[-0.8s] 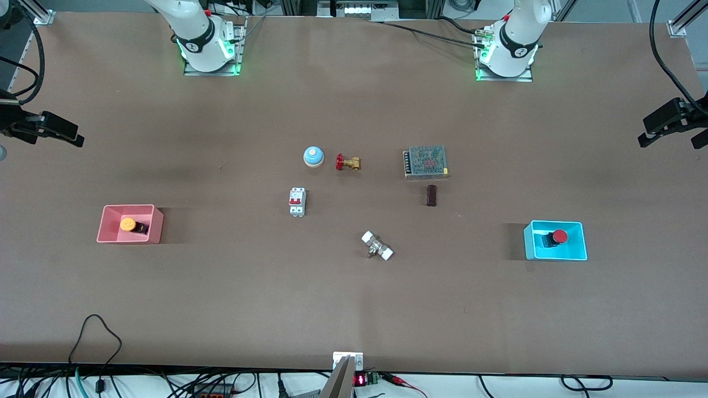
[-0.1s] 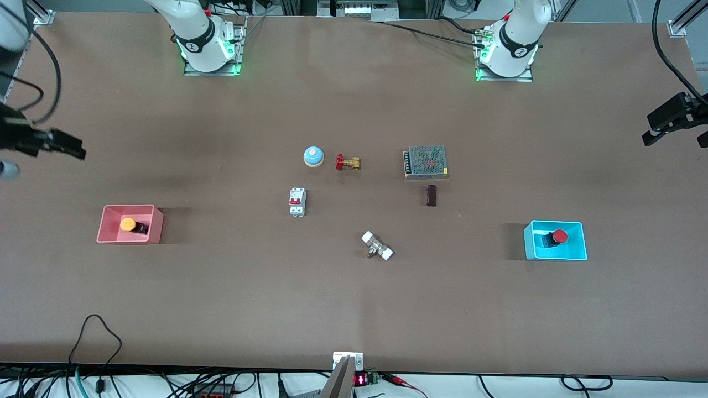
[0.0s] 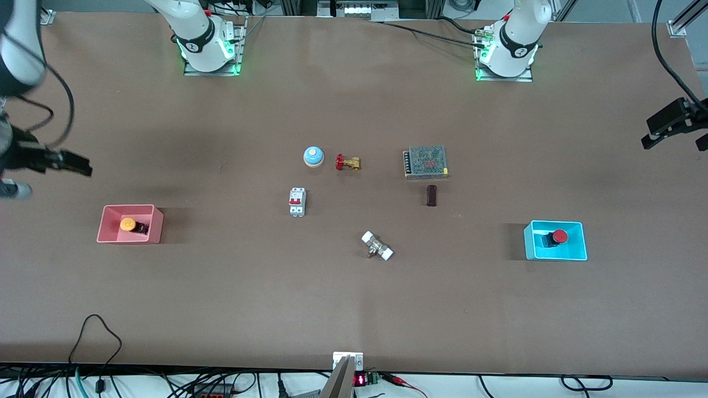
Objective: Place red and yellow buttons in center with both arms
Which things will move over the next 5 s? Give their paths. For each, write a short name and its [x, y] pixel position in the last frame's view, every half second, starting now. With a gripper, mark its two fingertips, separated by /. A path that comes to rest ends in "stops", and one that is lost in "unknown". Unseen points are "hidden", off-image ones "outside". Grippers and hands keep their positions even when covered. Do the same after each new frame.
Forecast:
yellow push button: [134, 227] [134, 227] [134, 227] [134, 227] [134, 227] [134, 227] [131, 227] [124, 221] [160, 221] [196, 224] [219, 225]
red push button: [555, 238] [555, 238] [555, 238] [555, 238] [555, 238] [555, 238] [555, 238] [555, 238] [565, 238] [545, 236] [508, 231]
robot's left gripper: [644, 146]/[695, 147] [626, 171]/[671, 171] [606, 200]/[644, 199] [576, 230]/[610, 230] [554, 234]/[585, 234] [543, 233]/[571, 233] [548, 233]/[568, 233] [551, 235]/[564, 235] [559, 239]/[573, 239] [560, 229]/[576, 228] [497, 225]/[511, 222]
robot's right gripper: [46, 169]/[87, 172] [76, 207]/[112, 209] [98, 225]/[131, 225] [109, 225]/[140, 225] [112, 224]/[142, 224] [118, 224]/[136, 224] [120, 225]/[134, 225] [102, 217]/[116, 217] [148, 217]/[163, 217] [200, 226]/[215, 226] [230, 224]/[243, 224]

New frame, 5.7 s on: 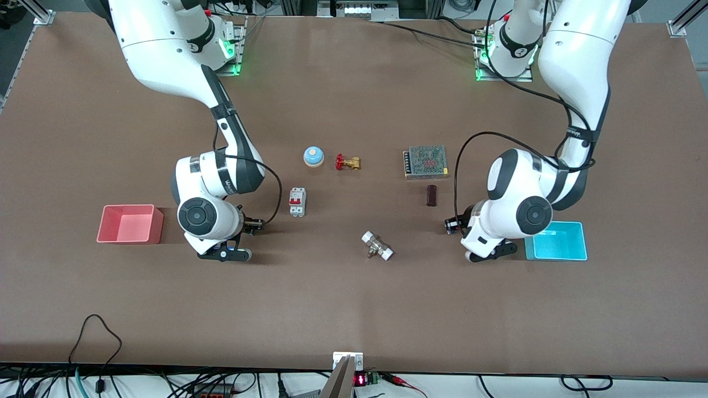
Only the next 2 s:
robot's left gripper: [449, 222]/[462, 219] [447, 224]/[468, 219] [501, 228]/[531, 219] [562, 211]/[599, 205] [617, 178]/[662, 176]
robot's right gripper: [231, 224]/[254, 225] [216, 227]/[248, 231] [164, 203]/[201, 210] [86, 184]/[124, 190] [34, 162]/[79, 165]

